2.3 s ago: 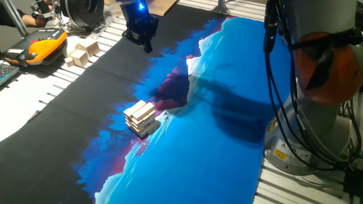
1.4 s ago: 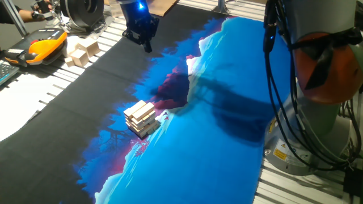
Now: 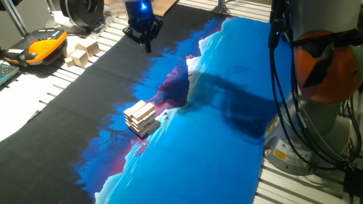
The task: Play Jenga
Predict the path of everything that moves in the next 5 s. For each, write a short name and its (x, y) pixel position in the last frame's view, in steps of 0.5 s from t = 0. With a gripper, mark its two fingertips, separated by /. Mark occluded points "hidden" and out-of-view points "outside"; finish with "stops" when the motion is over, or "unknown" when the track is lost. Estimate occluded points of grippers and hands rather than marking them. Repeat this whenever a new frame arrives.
gripper: (149, 51)/(149, 51) (148, 51)/(148, 51) (142, 56)/(146, 55) (129, 64)/(142, 60) (122, 73)/(135, 69) (120, 82)/(133, 77) (119, 92)/(132, 87) (120, 101)/(132, 95) stops

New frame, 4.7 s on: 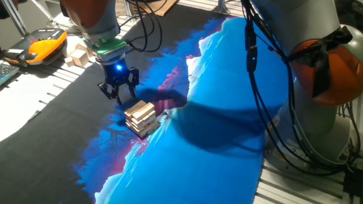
gripper: (120, 103)/(132, 96) (121, 103)/(132, 96) (120, 107)/(131, 99) (120, 109)/(131, 101) (121, 111)/(132, 103) (122, 112)/(133, 104) (126, 112)/(132, 108) stops

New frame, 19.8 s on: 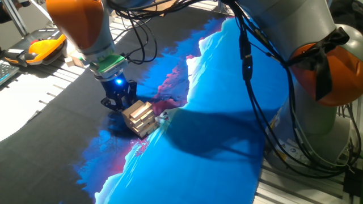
gripper: (125, 112)/(131, 109) (126, 112)/(131, 108) (126, 112)/(131, 108) (126, 112)/(132, 108) (127, 112)/(132, 108) (127, 112)/(132, 108) (126, 112)/(132, 108) (126, 112)/(132, 108) (124, 112)/(134, 105) (121, 107)/(134, 98) (122, 106)/(133, 99)

